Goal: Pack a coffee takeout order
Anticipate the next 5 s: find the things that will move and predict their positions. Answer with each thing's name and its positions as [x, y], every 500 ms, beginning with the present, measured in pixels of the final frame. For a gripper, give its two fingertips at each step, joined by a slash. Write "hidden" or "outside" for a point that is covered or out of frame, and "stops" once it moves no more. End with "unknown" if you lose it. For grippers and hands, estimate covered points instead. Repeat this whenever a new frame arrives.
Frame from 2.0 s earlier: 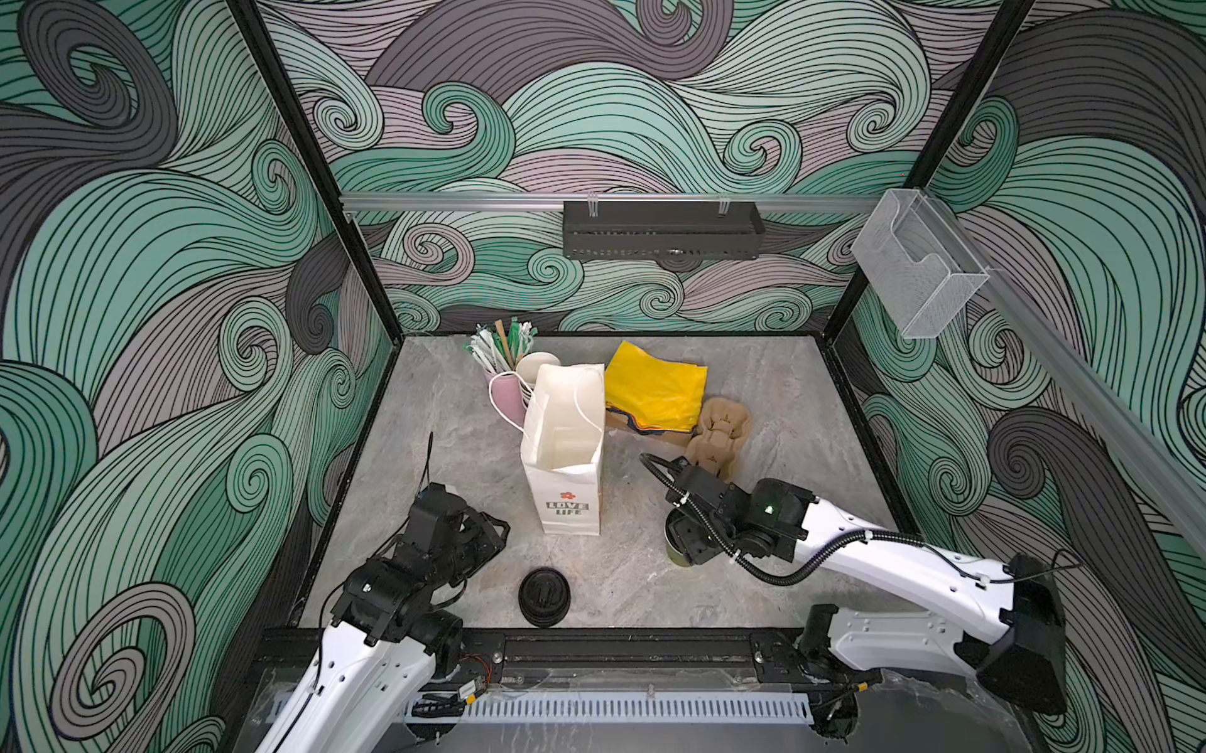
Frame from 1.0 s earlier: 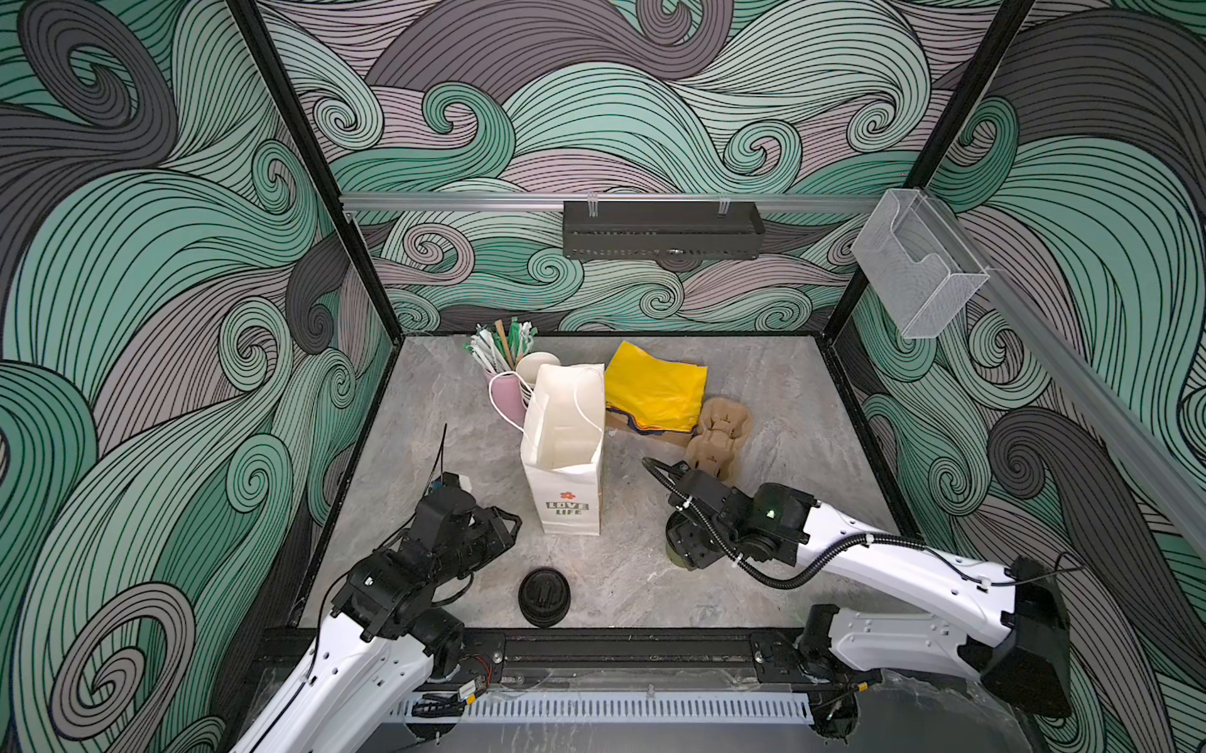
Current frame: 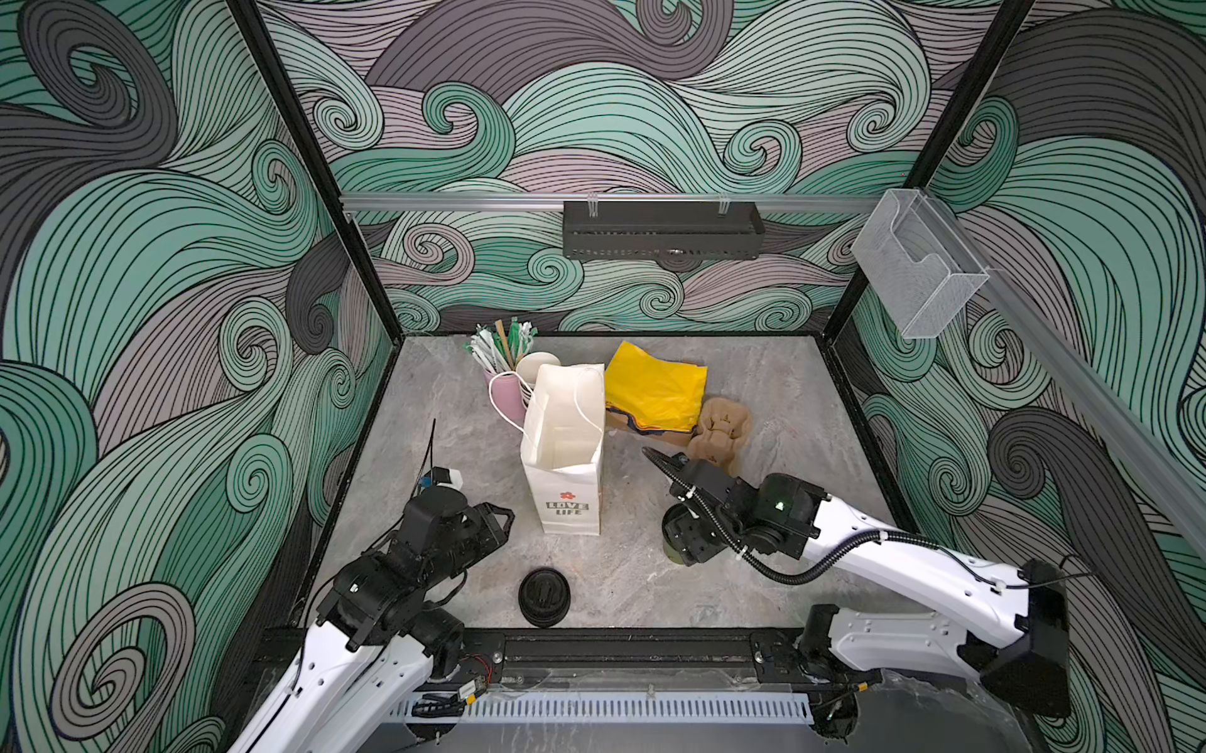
robot's left gripper: [498, 525]/[513, 514] [615, 497]/[637, 505] [664, 518]/[690, 520] [670, 523]/[692, 519] [671, 523]/[691, 519] [672, 524]/[691, 520] [674, 523]/[693, 520] [677, 523]/[701, 521] [673, 517]/[698, 515] [656, 521]/[684, 518] [666, 523]/[693, 519]
robot's right gripper: [673, 539]/[709, 517] [718, 503]/[752, 500] [718, 525]/[747, 528] [703, 526]/[732, 531] [699, 528]/[725, 533] [699, 526]/[723, 531] [700, 526]/[725, 532] [708, 527]/[737, 533] [725, 516]/[749, 523] [731, 533]/[749, 540] [723, 542]/[736, 547]

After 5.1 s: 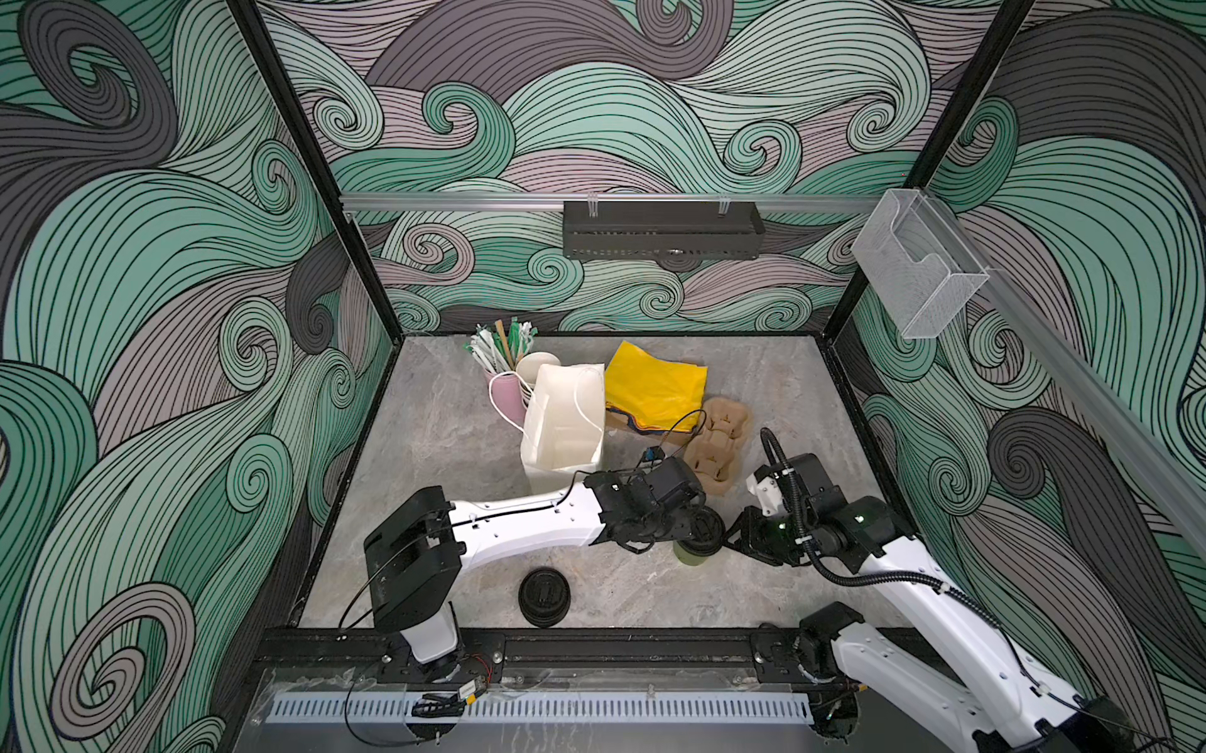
robot's left gripper: [666, 523]/[692, 520] [670, 522]/[693, 520] [671, 522]/[693, 520] [671, 522]/[693, 520] [672, 521]/[693, 520] [672, 521]/[693, 520] [671, 521]/[693, 519] [673, 511]/[700, 511] [666, 485]/[695, 490] [529, 453]/[557, 451] [472, 382]/[504, 368]
robot's right gripper: [722, 542]/[734, 547] [722, 541]/[728, 544] [722, 539]/[734, 544] [727, 515]/[735, 518] [721, 518]/[726, 520] [722, 518]/[726, 520] [730, 507]/[744, 513] [737, 513]/[752, 518] [739, 516]/[755, 520] [734, 471]/[753, 473] [727, 422]/[749, 426]

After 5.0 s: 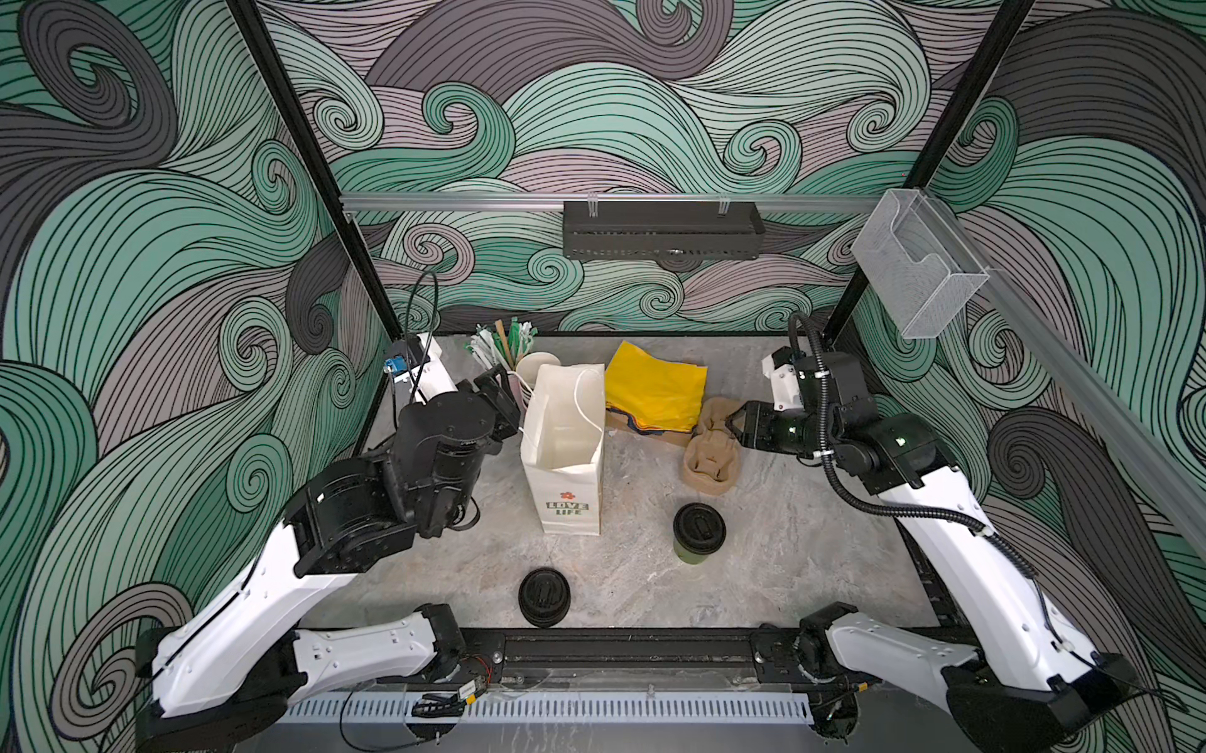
green paper cup: [539, 378] [539, 378] [539, 378] [539, 378] [539, 378] [539, 378] [540, 378] [544, 373] [543, 365] [542, 351] [539, 331]
robot's left gripper: [472, 382]/[504, 368] [421, 359]/[449, 340] [476, 359]/[491, 344] [499, 358]/[513, 345] [508, 374]/[523, 365] [510, 375]/[522, 369] [521, 376]/[527, 373] [524, 372]/[525, 371] [525, 368]/[526, 367] [521, 348]/[522, 347] [517, 330]/[518, 329]
robot's right gripper: [727, 422]/[749, 425] [707, 392]/[728, 398] [704, 384]/[725, 390] [705, 394]/[726, 401] [708, 404]/[730, 411] [713, 406]/[734, 413] [715, 407]/[738, 414] [716, 410]/[738, 417] [721, 413]/[743, 420] stops

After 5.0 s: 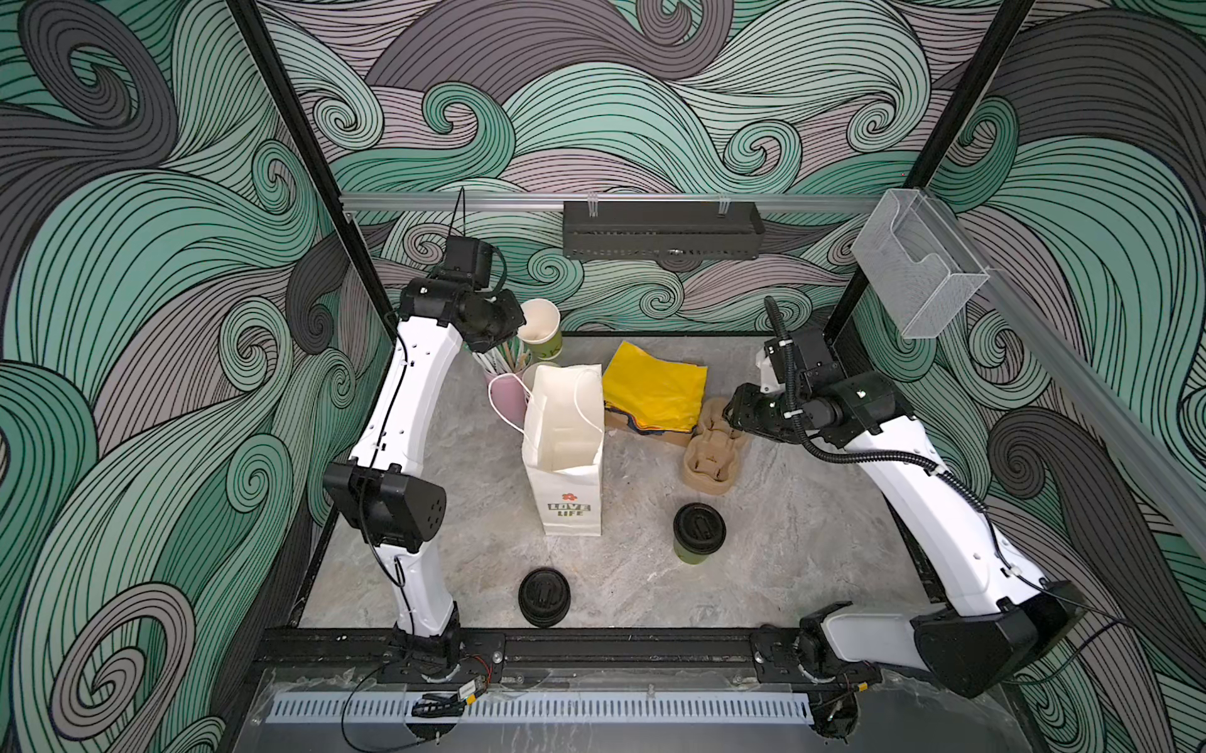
green paper cup: [539, 329] [535, 284] [622, 282] [649, 341] [675, 395] [675, 395] [672, 402] [664, 474] [657, 546] [640, 555] [631, 551]
robot's left gripper: [516, 329]/[517, 328] [511, 290]/[512, 290] [592, 283]/[593, 283] [649, 368]/[651, 368] [648, 387]/[650, 388] [649, 389]/[650, 389] [647, 388]/[663, 389] [619, 362]/[662, 359] [416, 399]/[453, 373] [386, 507]/[416, 473] [415, 540]/[442, 506]
robot's right gripper: [725, 413]/[747, 421] [725, 410]/[747, 417] [760, 367]/[786, 373] [739, 361]/[761, 366] [701, 392]/[719, 395] [690, 395]/[699, 397] [694, 400]/[696, 400] [705, 440]/[707, 440] [680, 541]/[682, 540] [656, 544]/[657, 544] [649, 542]/[652, 541]

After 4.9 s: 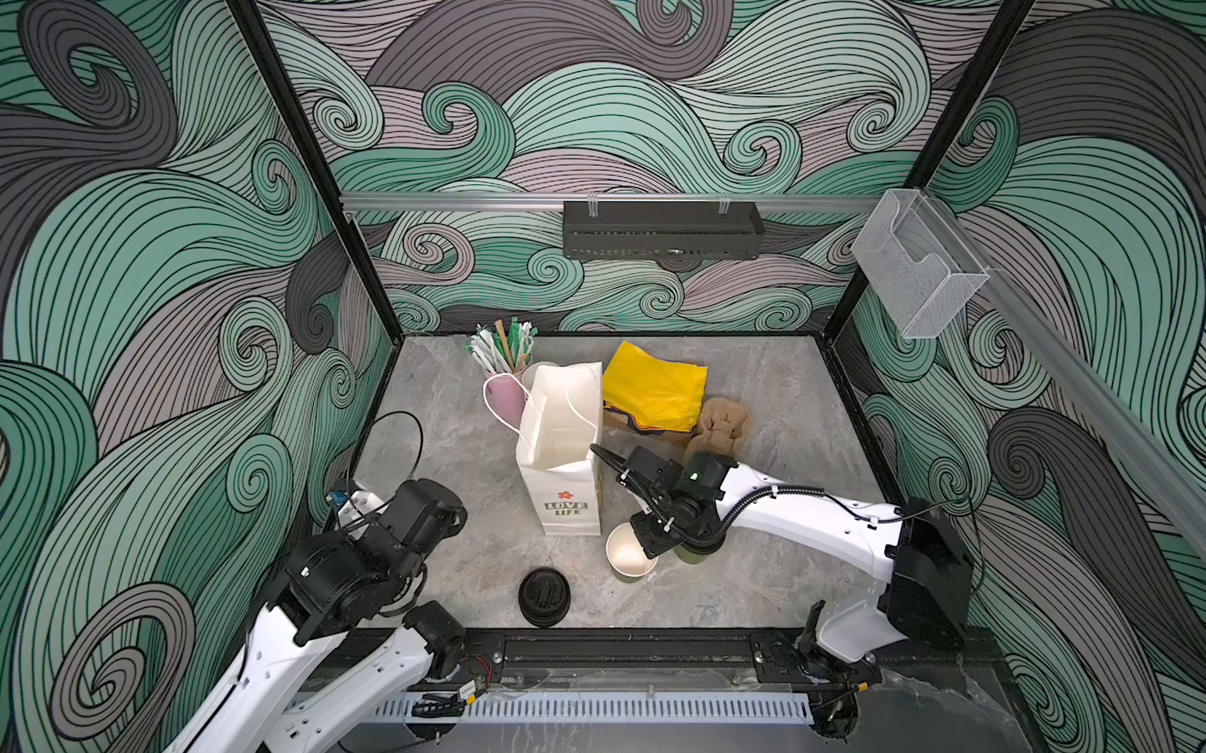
robot's left gripper: [410, 536]/[437, 502] [423, 541]/[450, 507] [449, 563]/[476, 532] [416, 551]/[438, 514] [356, 544]/[380, 504] [343, 562]/[368, 522] stops
robot's right gripper: [650, 542]/[652, 541] [645, 541]/[661, 533] [661, 561]/[679, 543] [577, 623]/[601, 592] [528, 618]/[573, 591] [522, 606]/[570, 593] [519, 593]/[562, 585] [522, 594]/[566, 587] [512, 595]/[554, 587] stops

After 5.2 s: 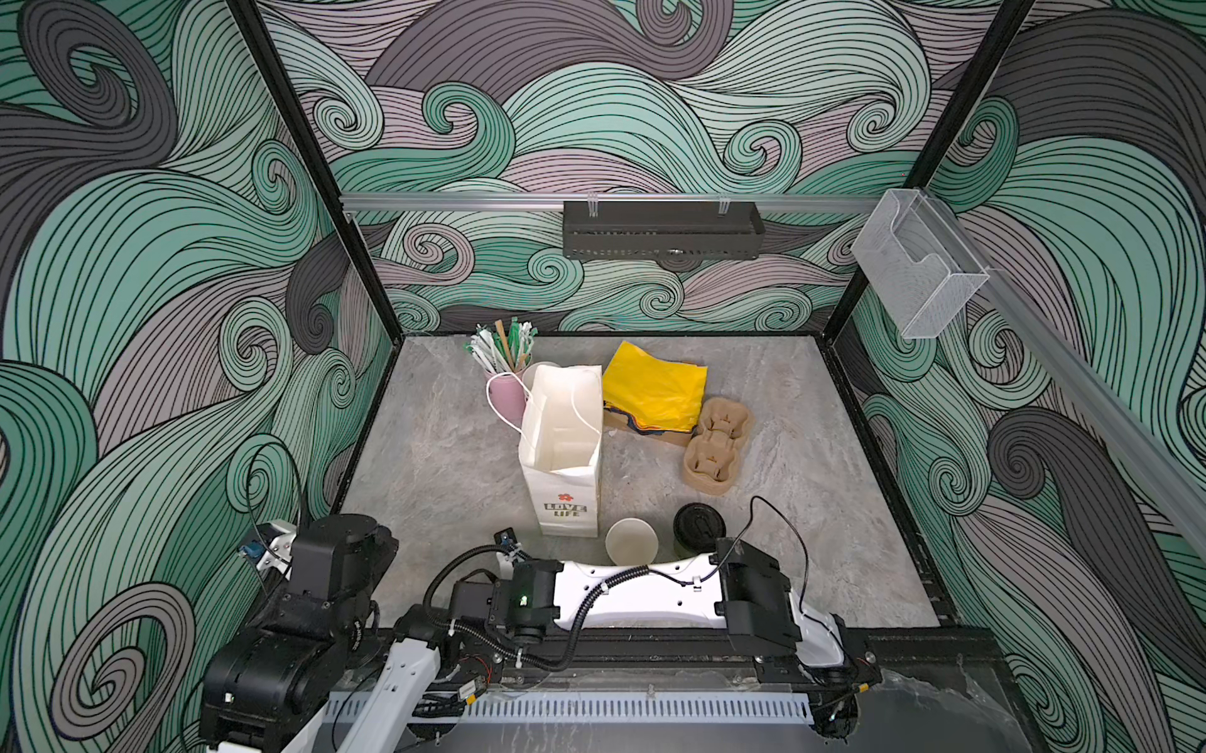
robot's left gripper: [350, 559]/[373, 523] [371, 562]/[398, 528] [438, 570]/[462, 541] [462, 577]/[483, 548] [465, 576]/[486, 547] [465, 576]/[486, 547] [466, 577]/[488, 548] [481, 579]/[502, 551] [501, 575]/[519, 548] stops
robot's right gripper: [509, 612]/[545, 595] [568, 622]/[608, 604] [631, 568]/[670, 559] [621, 546]/[657, 536] [614, 549]/[649, 538] stops

